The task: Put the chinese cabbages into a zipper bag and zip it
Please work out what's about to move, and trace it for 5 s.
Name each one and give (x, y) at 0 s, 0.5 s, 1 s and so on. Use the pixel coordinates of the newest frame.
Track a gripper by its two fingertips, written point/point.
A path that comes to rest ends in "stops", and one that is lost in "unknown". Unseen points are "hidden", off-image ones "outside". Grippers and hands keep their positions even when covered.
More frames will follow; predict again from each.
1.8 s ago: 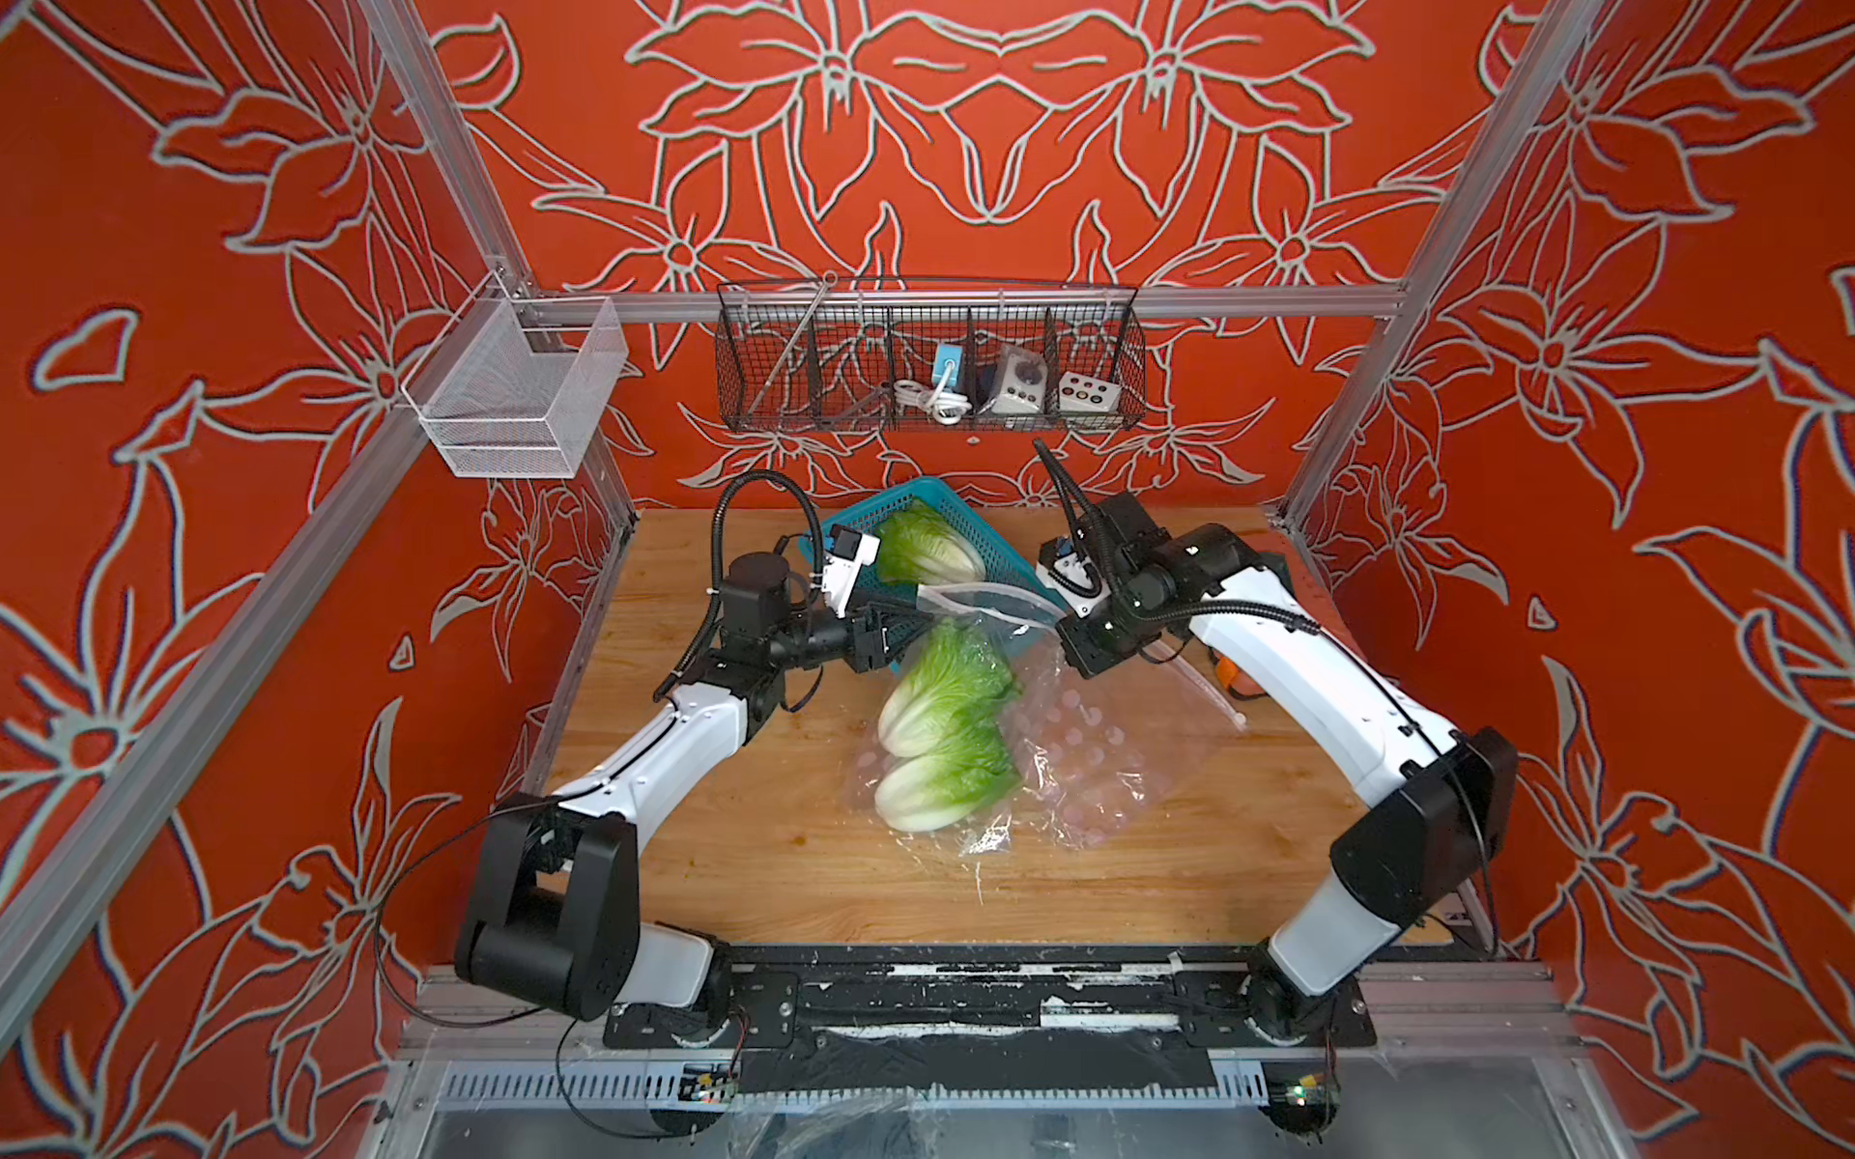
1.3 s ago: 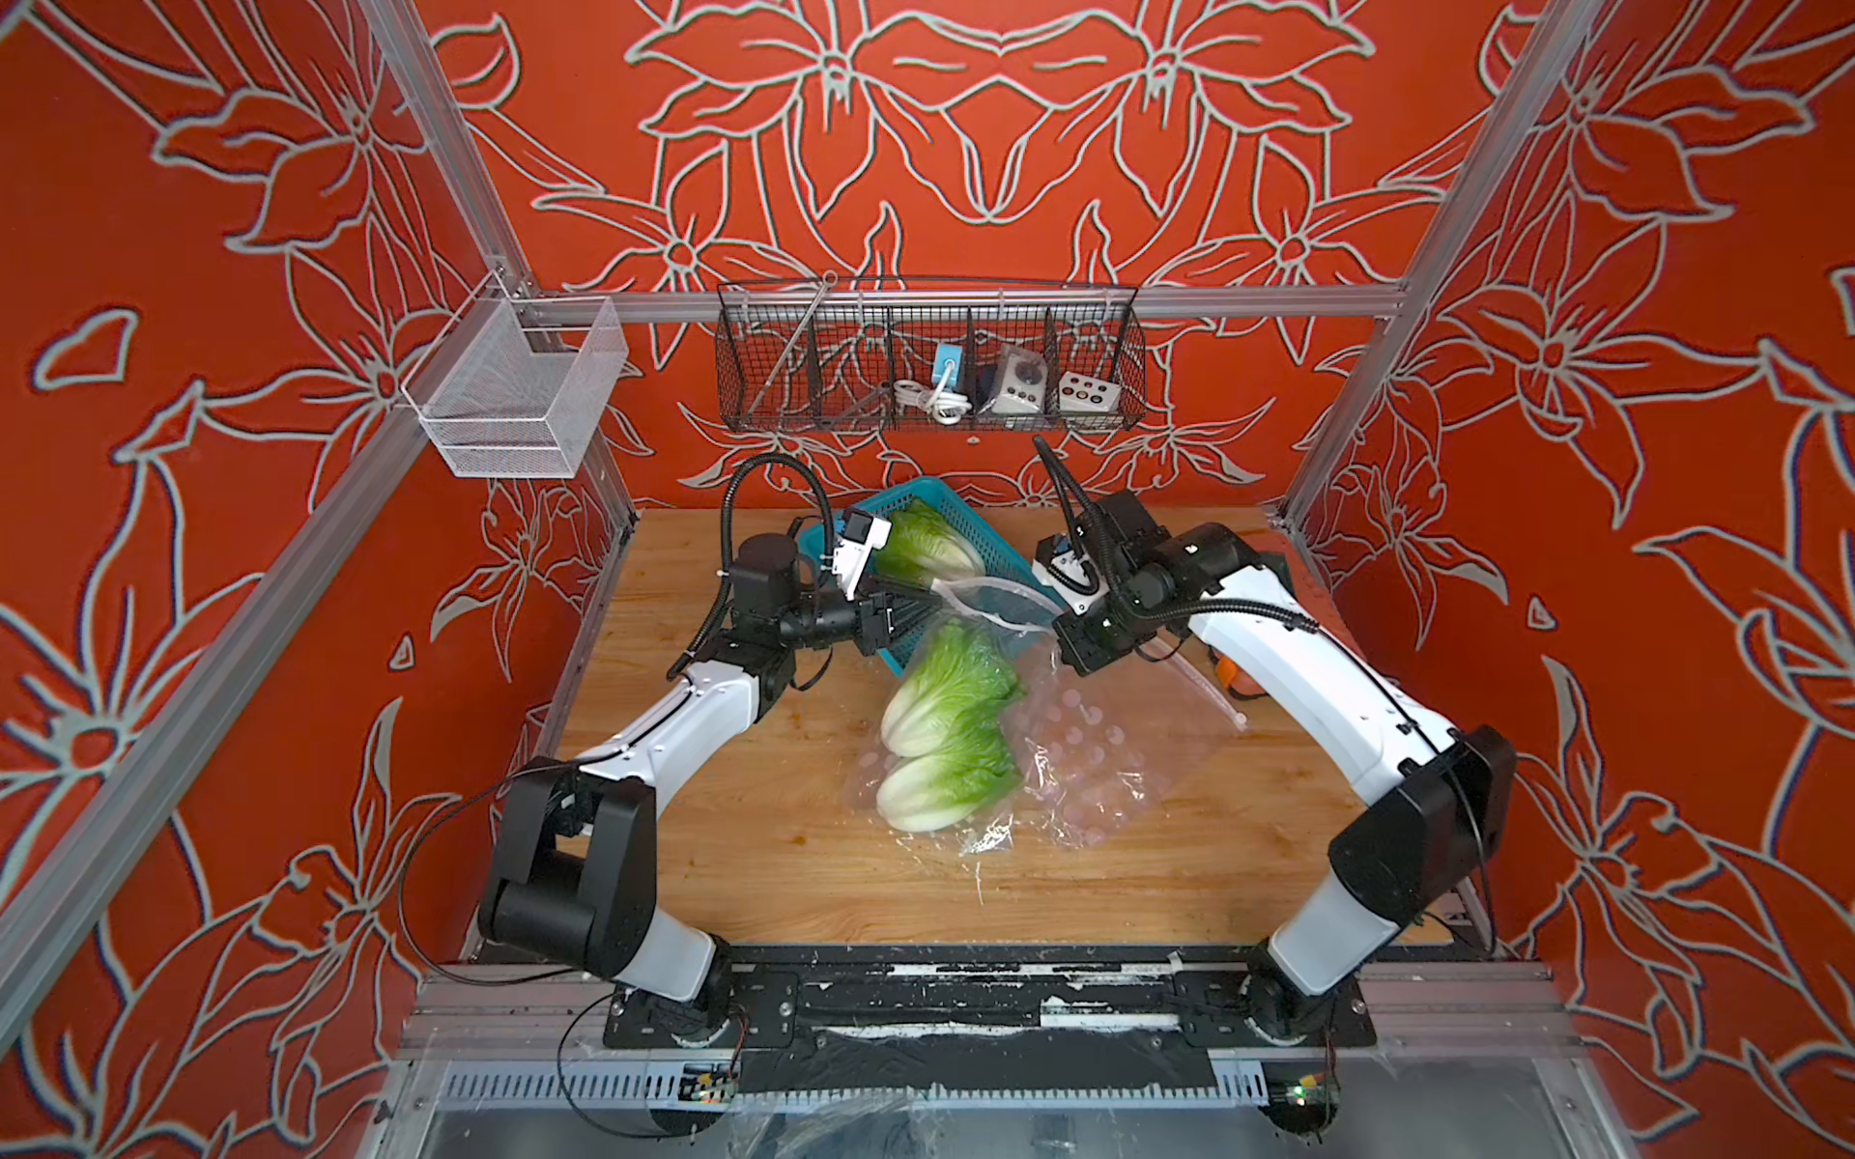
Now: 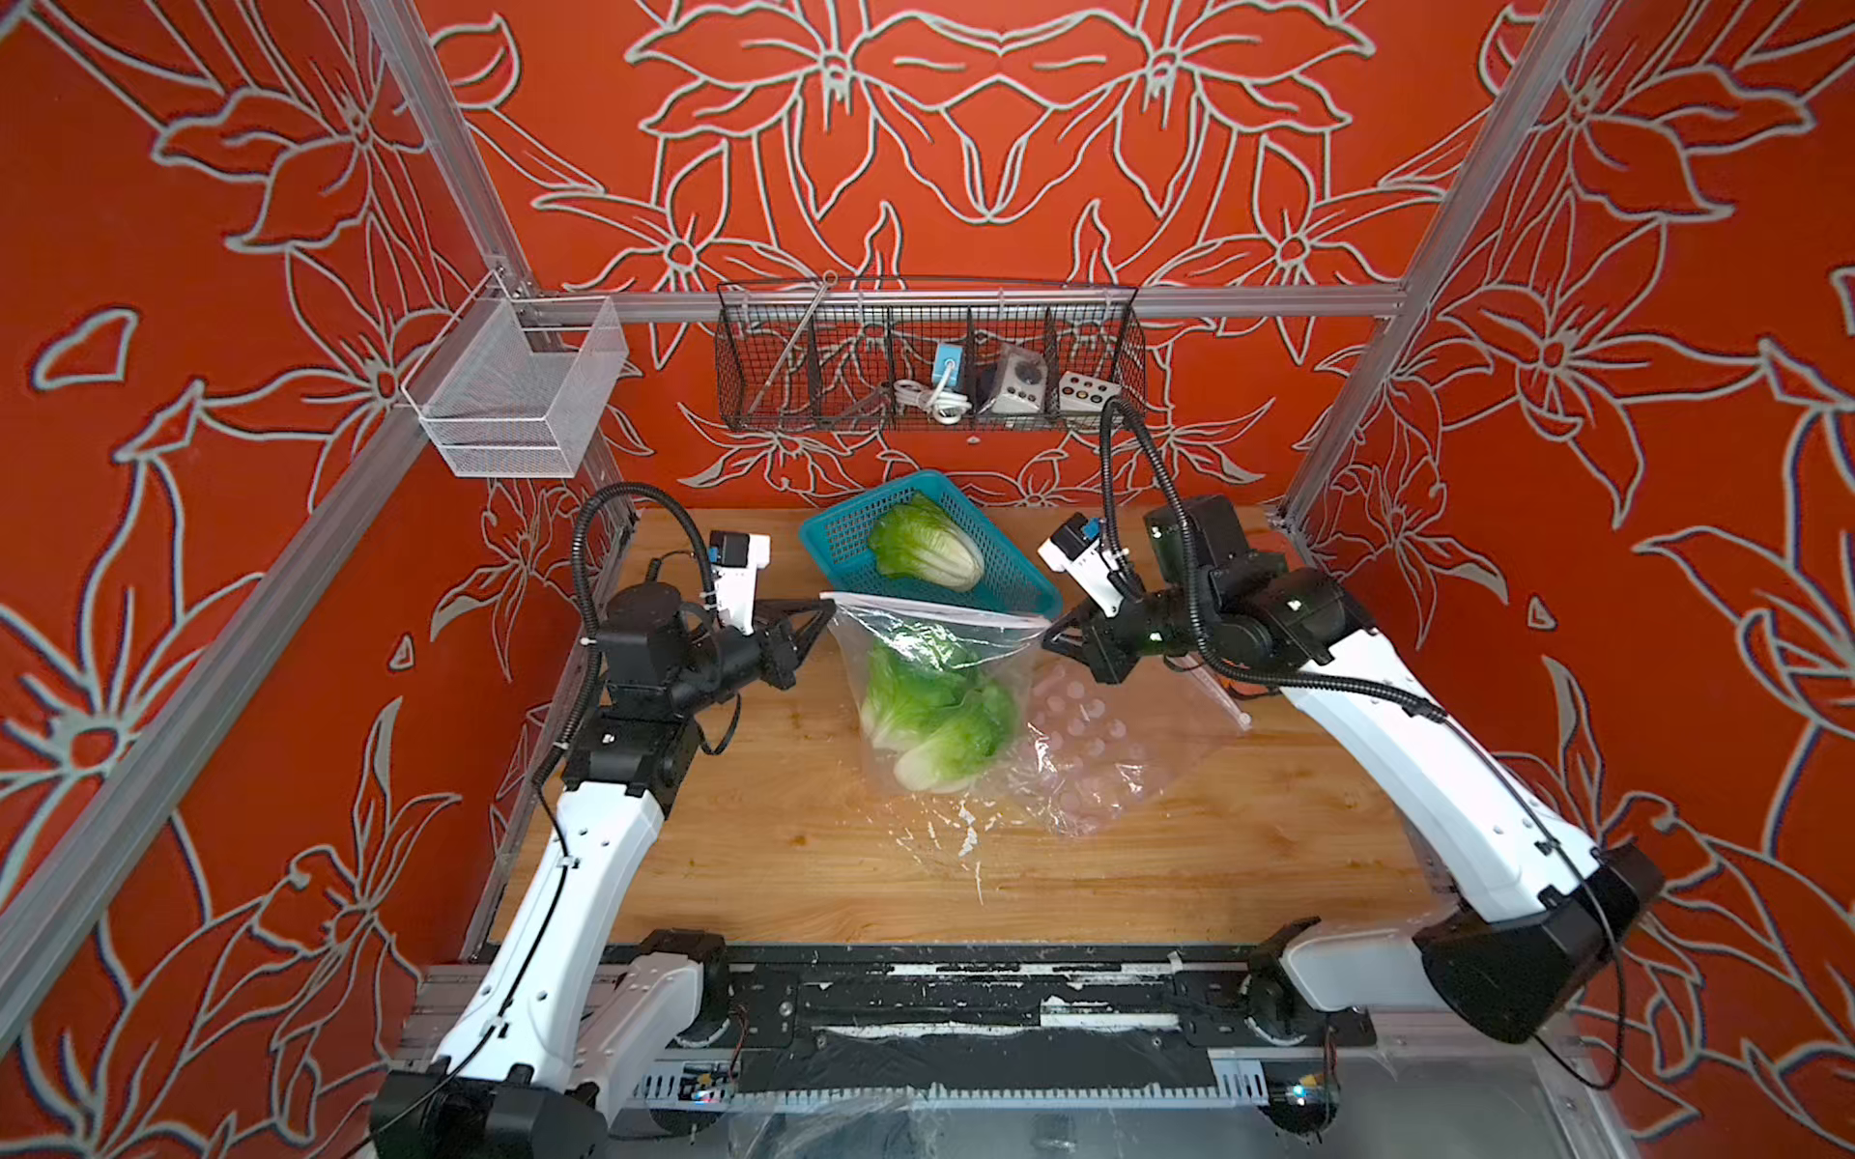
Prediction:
robot's left gripper: (828, 603)/(828, 603) (822, 597)/(823, 598) (824, 593)/(824, 593) (819, 594)/(820, 594) (815, 596)/(816, 596) (817, 598)/(817, 598) (817, 598)/(817, 598) (816, 597)/(817, 597) (821, 503)/(851, 514) (972, 553)/(991, 585) (990, 579)/(996, 593)
robot's right gripper: (1045, 639)/(1049, 635) (1044, 650)/(1073, 621) (1015, 625)/(1049, 609) (1016, 578)/(1023, 573) (1030, 572)/(1037, 565) (1020, 578)/(1025, 570) (1016, 569)/(1018, 564) (1015, 564)/(1015, 564) (1016, 572)/(1017, 571) (999, 599)/(1000, 598) (1000, 600)/(1000, 599)

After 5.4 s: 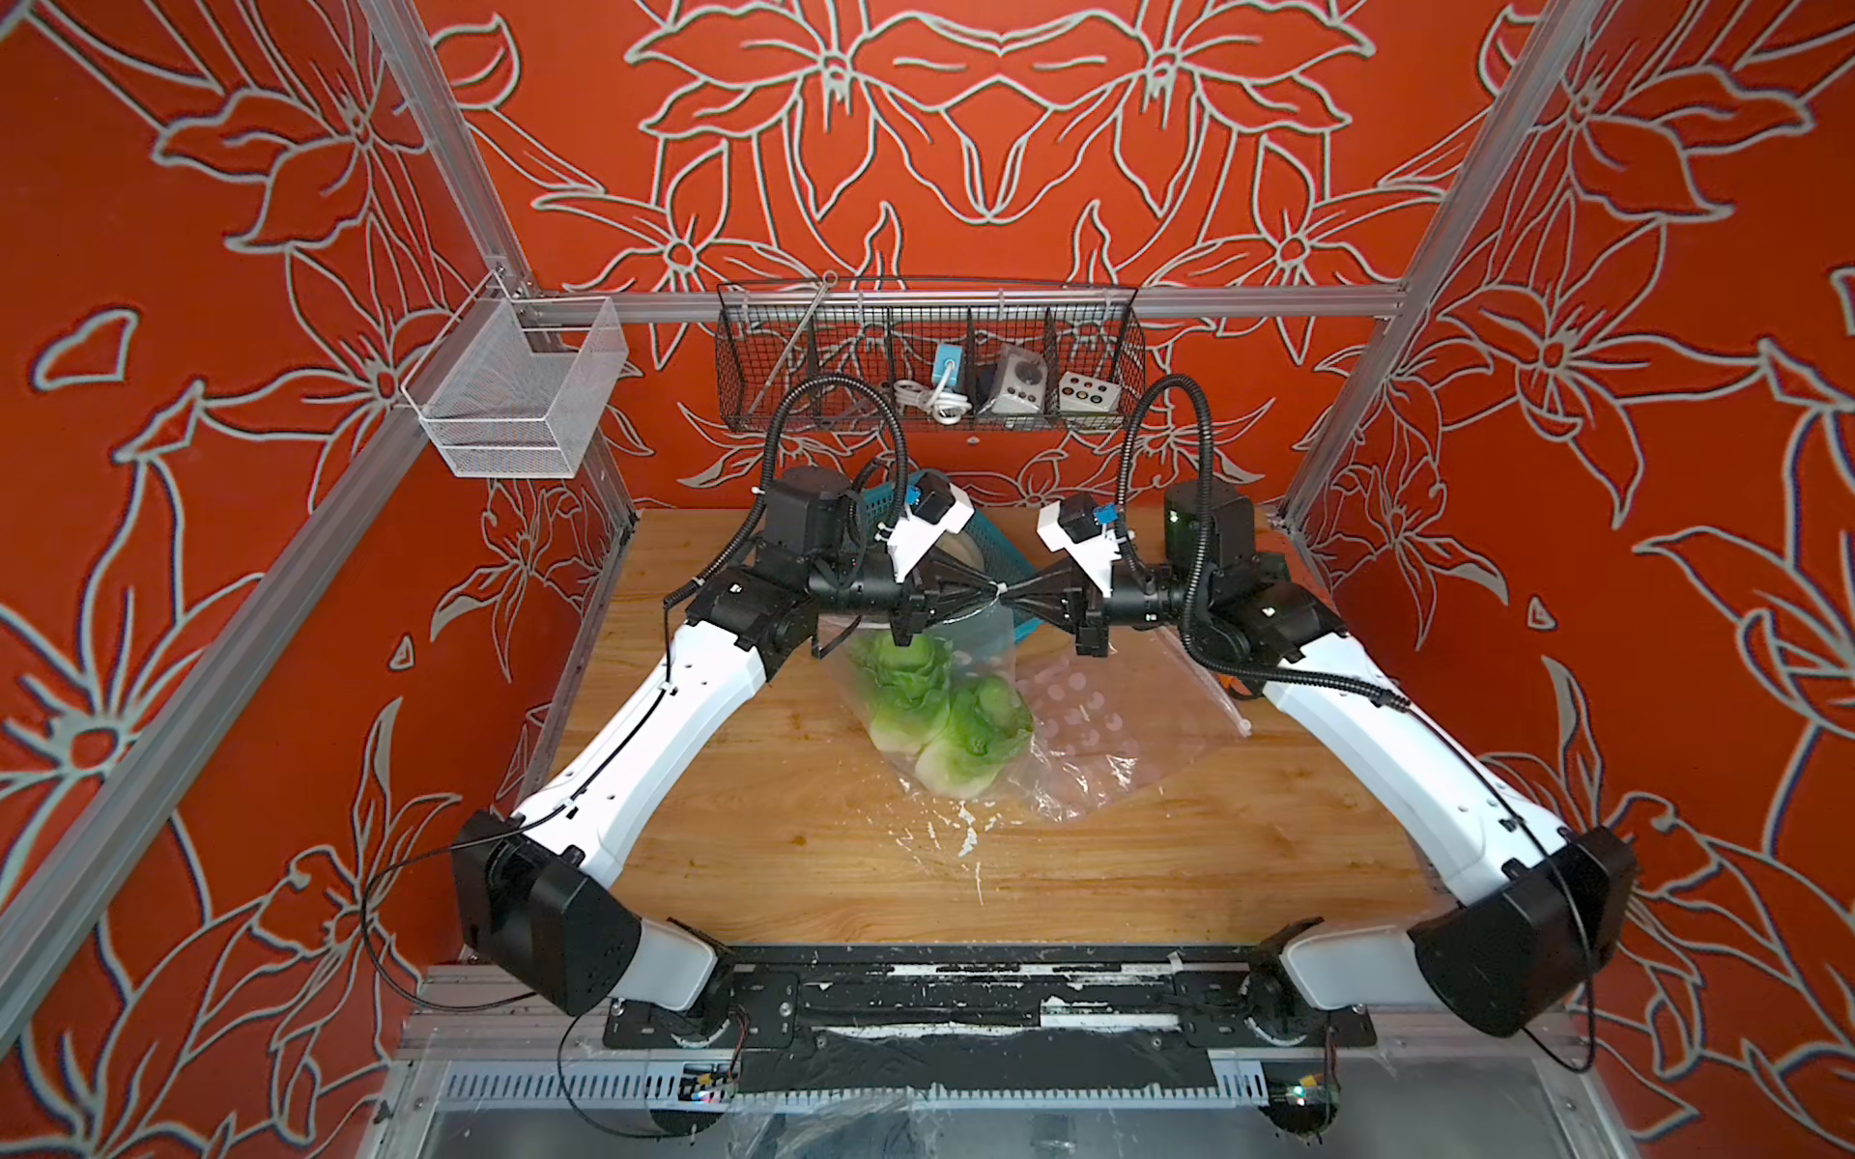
clear zipper bag: (936, 690) (930, 698) (936, 687) (959, 661) (974, 658) (950, 673) (889, 710) (788, 753) (778, 743) (769, 733) (765, 730)
chinese cabbage: (907, 687) (901, 701) (913, 698) (925, 678) (939, 669) (921, 690) (862, 716) (759, 742) (751, 732) (742, 722) (739, 719)
chinese cabbage: (974, 733) (983, 730) (985, 719) (983, 710) (988, 713) (979, 740) (921, 774) (815, 800) (810, 787) (805, 775) (803, 771)
robot's left gripper: (993, 588)/(994, 591) (965, 598)/(967, 602) (953, 598)/(955, 601) (917, 588)/(920, 591) (894, 578)/(897, 580) (835, 578)/(846, 580) (803, 572)/(831, 574) (796, 572)/(827, 574) (791, 573)/(823, 575) (895, 765)/(923, 770) (840, 785)/(861, 782)
robot's right gripper: (1000, 599)/(1000, 598) (1007, 601)/(1007, 600) (1021, 582)/(1021, 581) (1055, 551)/(1056, 550) (1077, 545)/(1078, 545) (1048, 652)/(1090, 651) (953, 718)/(978, 720) (812, 712)/(838, 723) (818, 711)/(858, 719) (1113, 685)/(1182, 692) (1178, 726)/(1244, 755)

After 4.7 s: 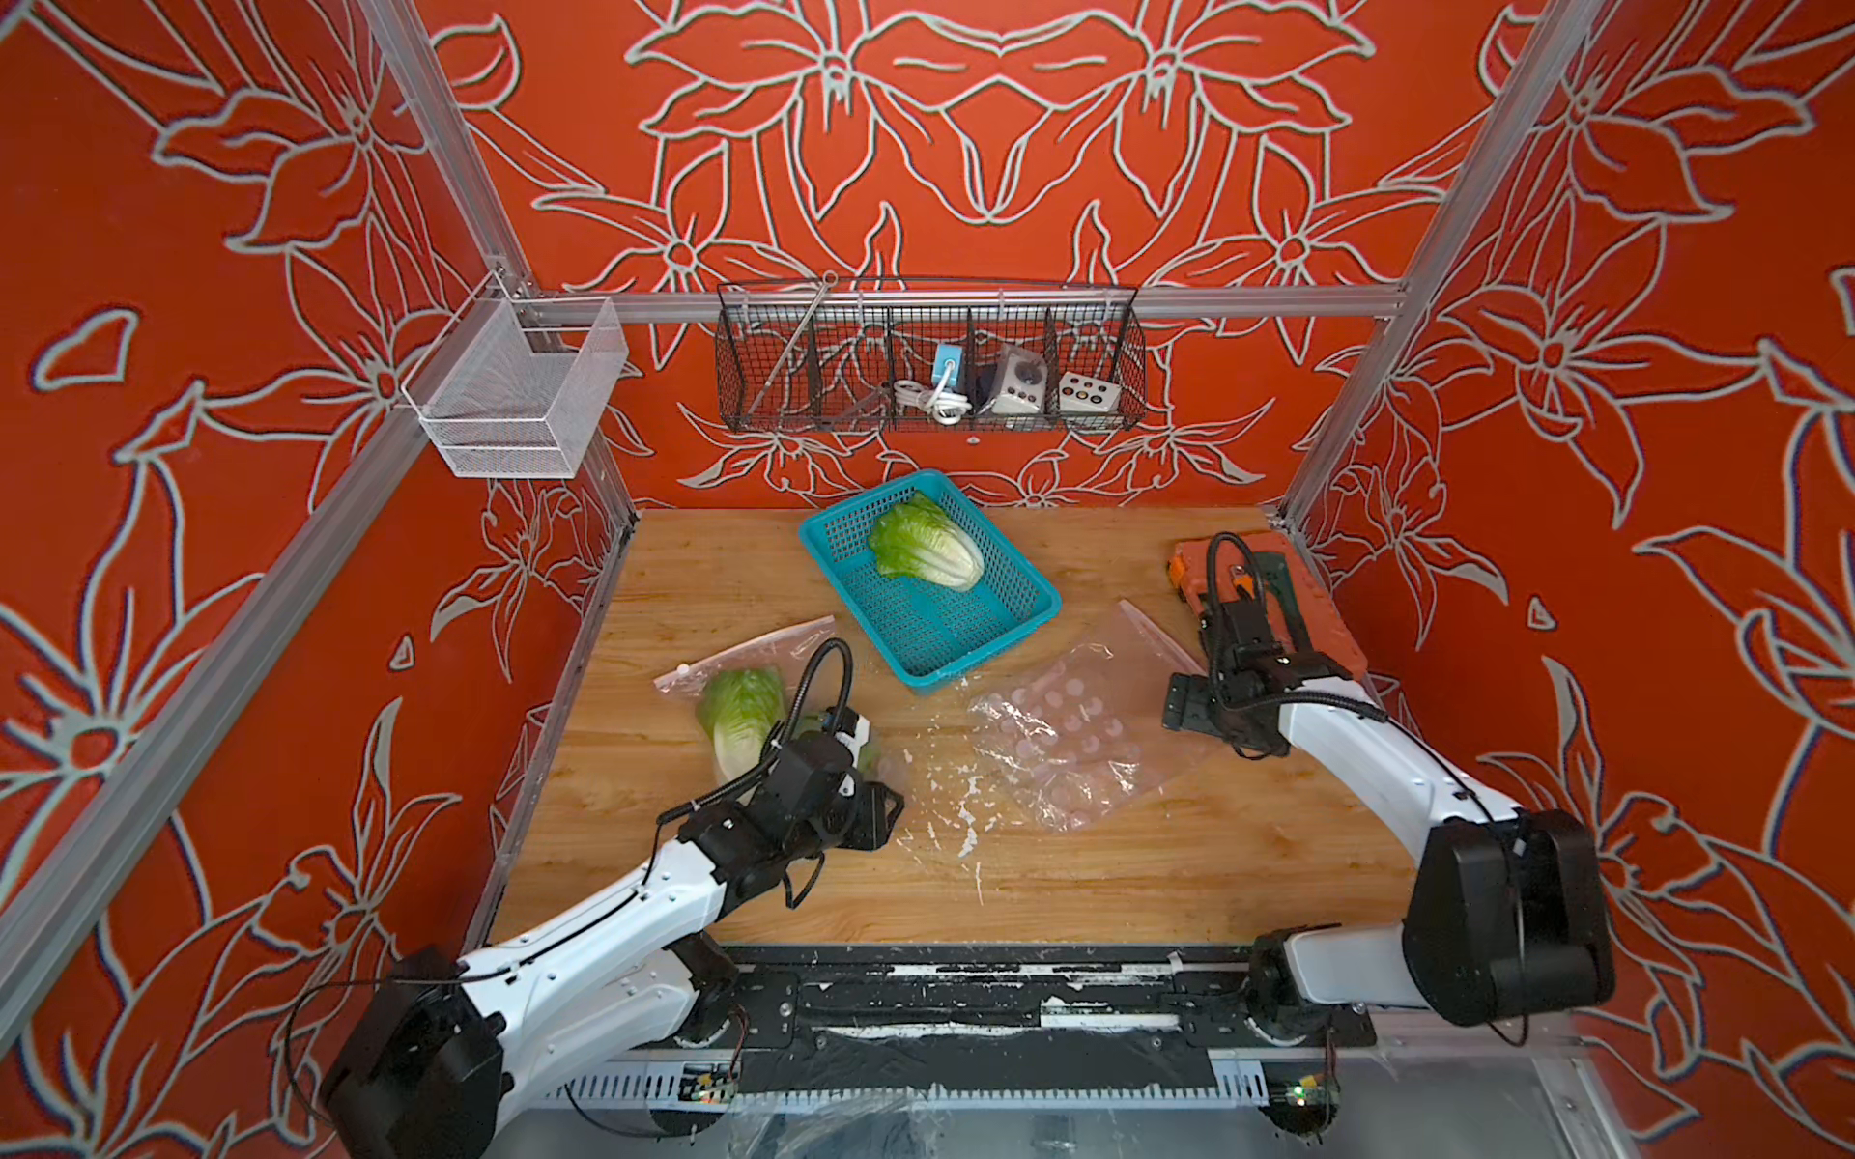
pink dotted zipper bag: (1093, 721) (1093, 721) (1055, 704) (1091, 650) (1062, 636) (1010, 649) (987, 657) (966, 646) (900, 571) (755, 516) (736, 540)
robot's left gripper: (874, 799)/(901, 801) (821, 763)/(843, 758) (886, 753)/(908, 752) (828, 771)/(842, 766) (845, 687)/(874, 684) (834, 659)/(863, 651) (855, 677)/(873, 664) (906, 654)/(915, 649) (874, 563)/(875, 563) (717, 491)/(717, 491) (772, 553)/(773, 553)
robot's right gripper: (1177, 712)/(1252, 731) (1164, 727)/(1218, 755) (1167, 715)/(1168, 716) (1190, 644)/(1191, 645) (1045, 596)/(1046, 595) (937, 707)/(938, 706) (931, 740)/(931, 739) (925, 751)/(926, 750) (957, 718)/(976, 685) (1027, 576)/(1075, 565) (1024, 577)/(1063, 565)

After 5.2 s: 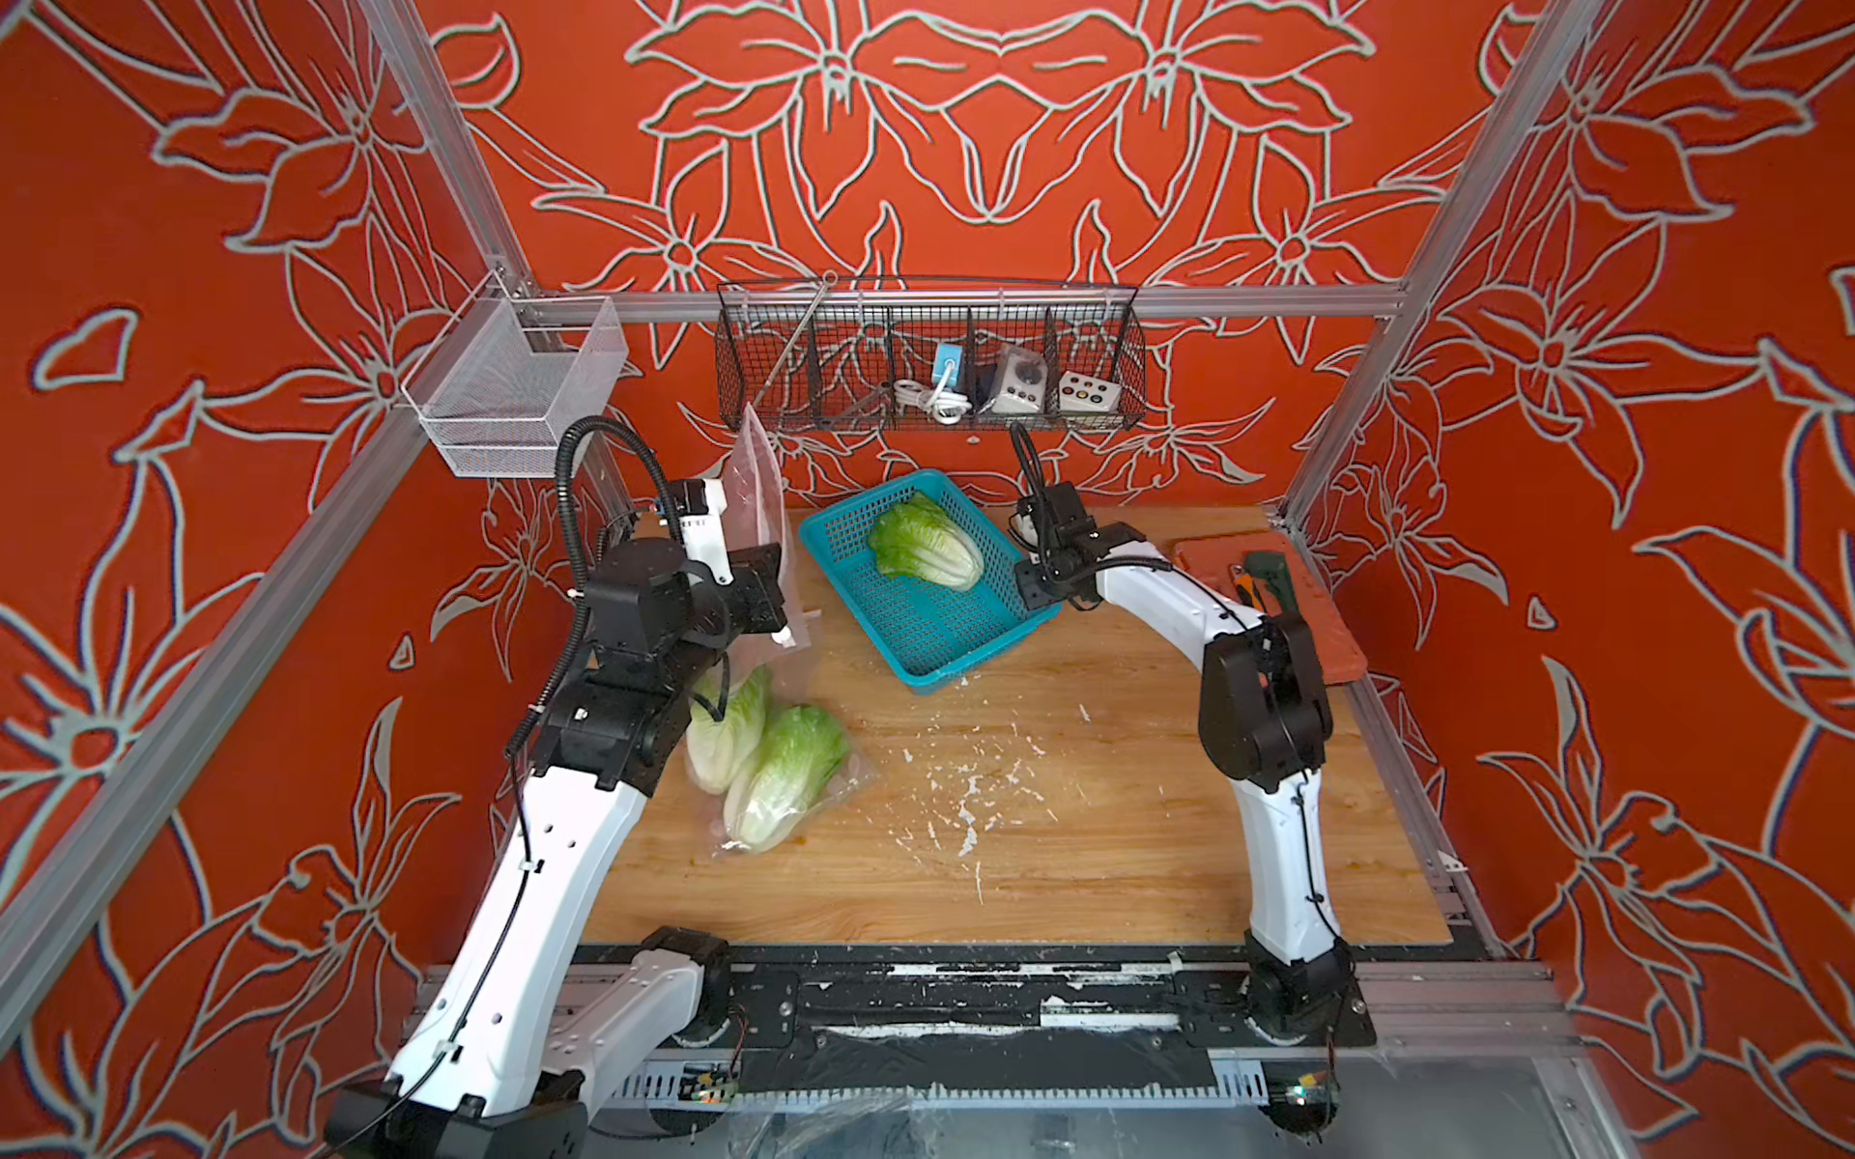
chinese cabbage: (925, 542) (1052, 568) (1088, 577) (1109, 585) (1090, 618) (1082, 639) (1082, 639) (1106, 611) (1148, 568) (1136, 565) (1111, 572)
pink dotted zipper bag: (751, 542) (815, 545) (871, 581) (901, 600) (897, 600) (897, 610) (899, 614) (929, 616) (981, 619) (975, 628) (954, 637)
teal plastic basket: (930, 577) (1046, 600) (1083, 603) (1104, 606) stops
robot's left gripper: (778, 549)/(779, 549) (846, 559)/(847, 559) (981, 640)/(982, 640) (979, 637)/(979, 637) (973, 637)/(974, 637) (973, 651)/(974, 652) (976, 653)/(976, 653) (988, 645)/(988, 645) (1041, 620)/(1042, 620) (1043, 649)/(1044, 649) (1026, 631)/(1027, 631)
robot's right gripper: (1027, 588)/(1055, 580) (1136, 654)/(1159, 653) (1154, 596)/(1212, 600) (1108, 587)/(1151, 589) (1116, 637)/(1129, 640) (1093, 570)/(1151, 577) (1067, 619)/(1108, 615) (1106, 573)/(1109, 573) (1176, 554)/(1179, 556) (1184, 511)/(1185, 512) (1131, 554)/(1132, 556)

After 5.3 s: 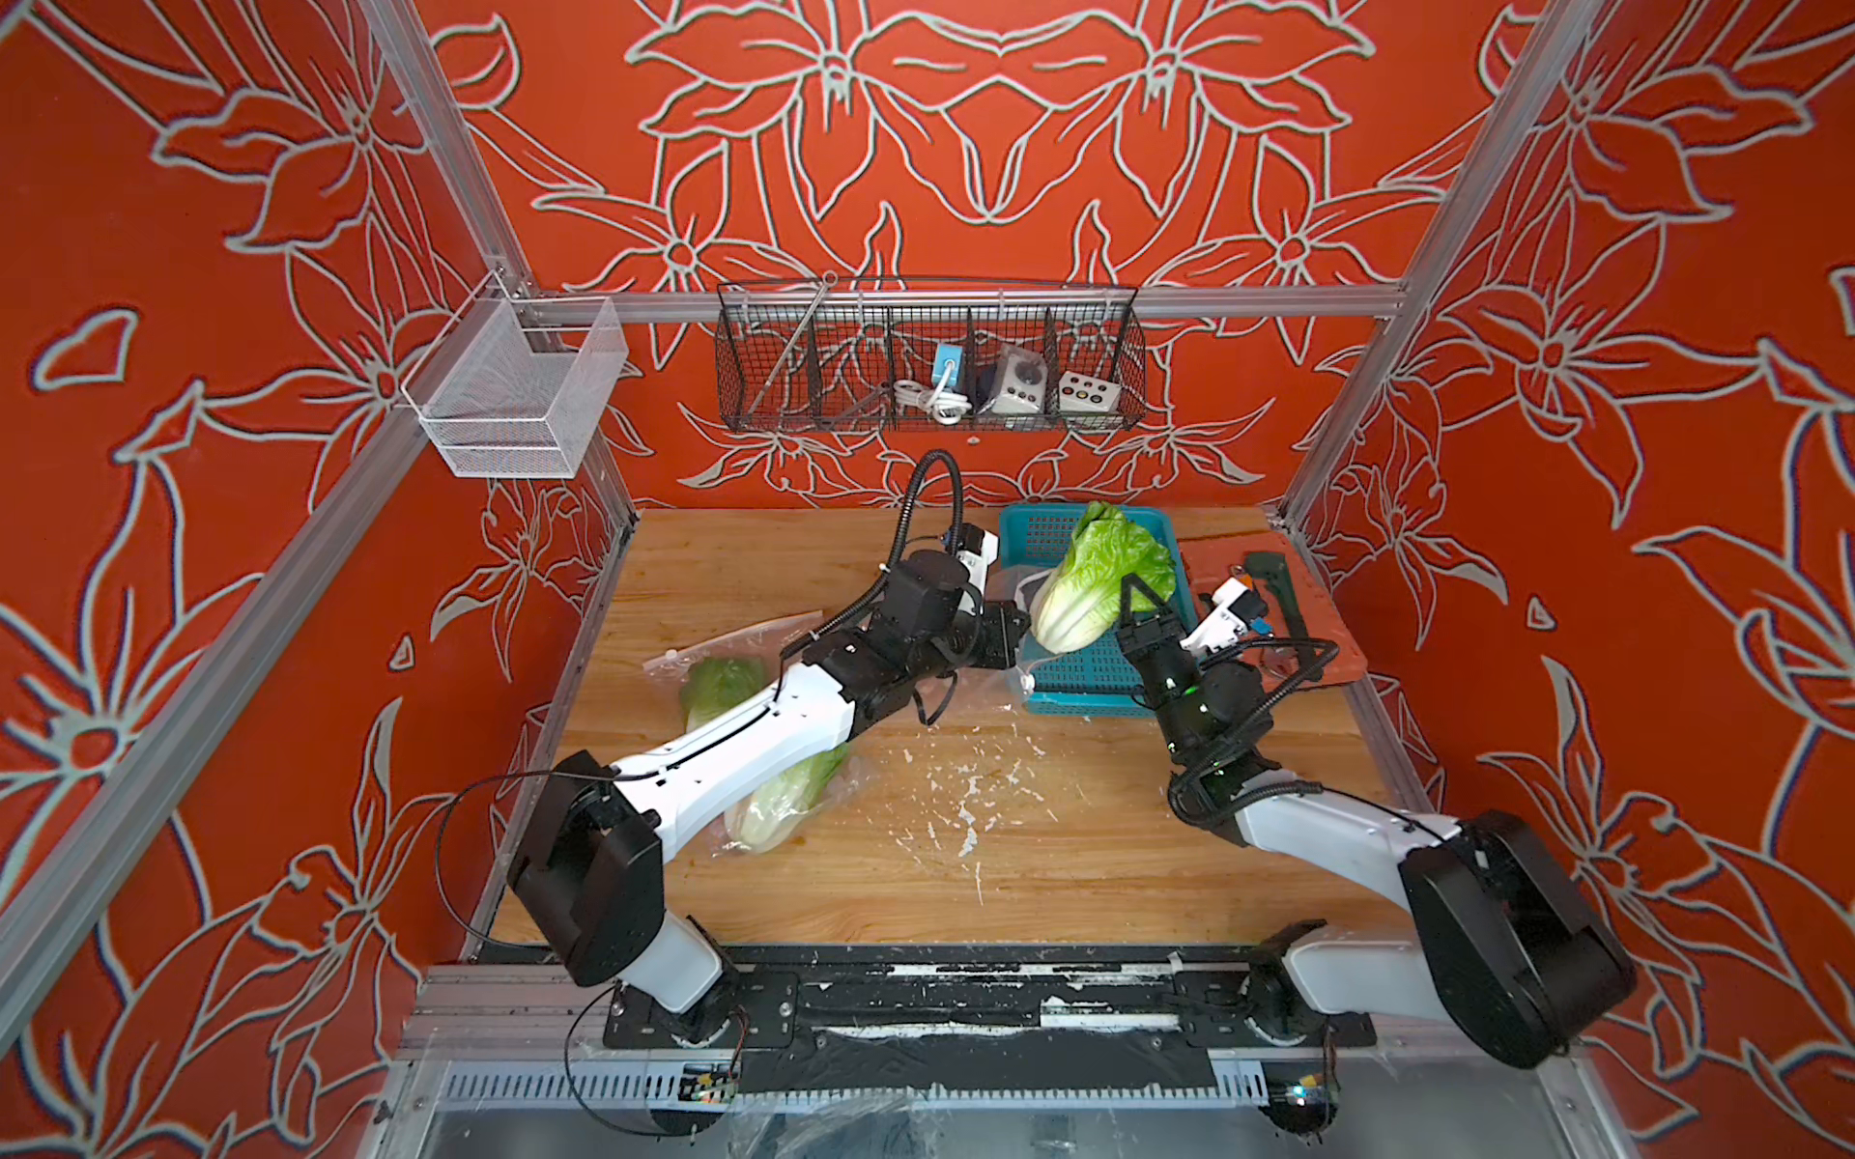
chinese cabbage: (1096, 577) (1078, 594) (1075, 623) (1075, 646) (1077, 657) (1068, 661) (1052, 660) (1040, 656) (1052, 613) (1057, 623) (1059, 648)
pink dotted zipper bag: (942, 643) (939, 649) (932, 671) (927, 684) (924, 672) (915, 647) (902, 627) (882, 608) (871, 607) (874, 615) (880, 624)
robot's left gripper: (1029, 619)/(1030, 619) (1044, 632)/(1044, 632) (1032, 655)/(1033, 655) (1019, 682)/(1020, 682) (1018, 672)/(1019, 672) (993, 613)/(993, 613) (989, 619)/(989, 619) (948, 593)/(949, 593) (925, 587)/(925, 587) (930, 605)/(930, 605) (949, 625)/(949, 625)
robot's right gripper: (1126, 577)/(1127, 579) (1103, 591)/(1105, 594) (1077, 636)/(1097, 648) (1113, 618)/(1173, 624) (1114, 645)/(1167, 664) (1084, 650)/(1131, 677) (1073, 638)/(1106, 661) (1038, 659)/(1094, 640) (1060, 598)/(1118, 589) (1077, 596)/(1138, 598) (1073, 634)/(1126, 644)

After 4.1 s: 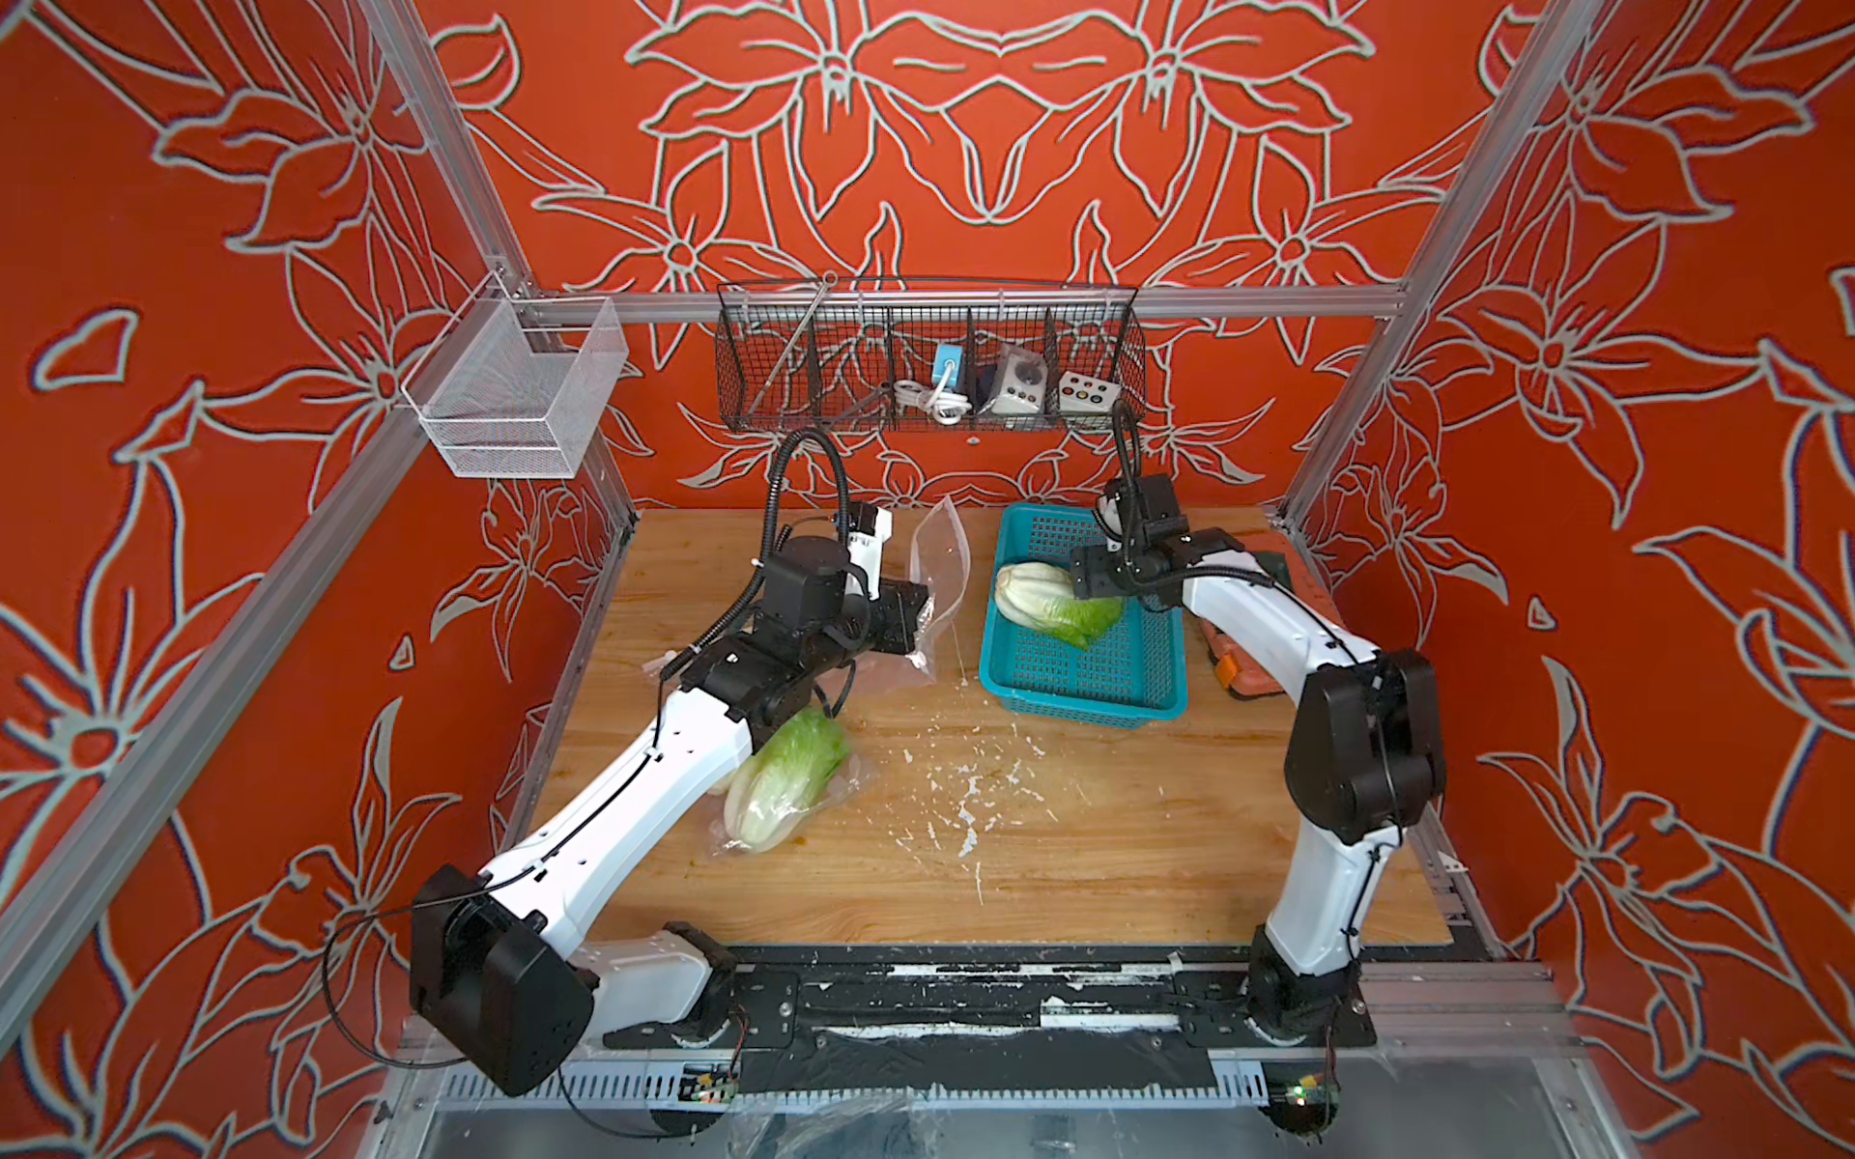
chinese cabbage: (1055, 603) (1057, 628) (1060, 653) (1093, 623) (1078, 556) (1043, 608) (1031, 598) (1012, 620) (999, 632) (994, 636) (991, 659)
pink dotted zipper bag: (870, 608) (876, 617) (882, 625) (884, 629) (887, 629) (887, 637) (910, 642) (917, 650) (914, 655) (912, 664) (908, 677)
robot's left gripper: (925, 591)/(926, 591) (933, 608)/(934, 608) (953, 626)/(953, 626) (953, 619)/(953, 620) (963, 624)/(964, 624) (969, 603)/(969, 603) (1018, 622)/(1019, 623) (1018, 640)/(1018, 640) (1025, 634)/(1027, 635) (1015, 641)/(1016, 641) (992, 631)/(993, 631)
robot's right gripper: (1071, 575)/(1129, 570) (1078, 599)/(1139, 607) (1070, 640)/(1112, 647) (1109, 594)/(1113, 594) (1113, 531)/(1116, 533) (1078, 579)/(1081, 580) (1069, 564)/(1072, 566) (1031, 603)/(1034, 605) (1017, 607)/(1019, 609) (1007, 613)/(1009, 616) (998, 594)/(1015, 610)

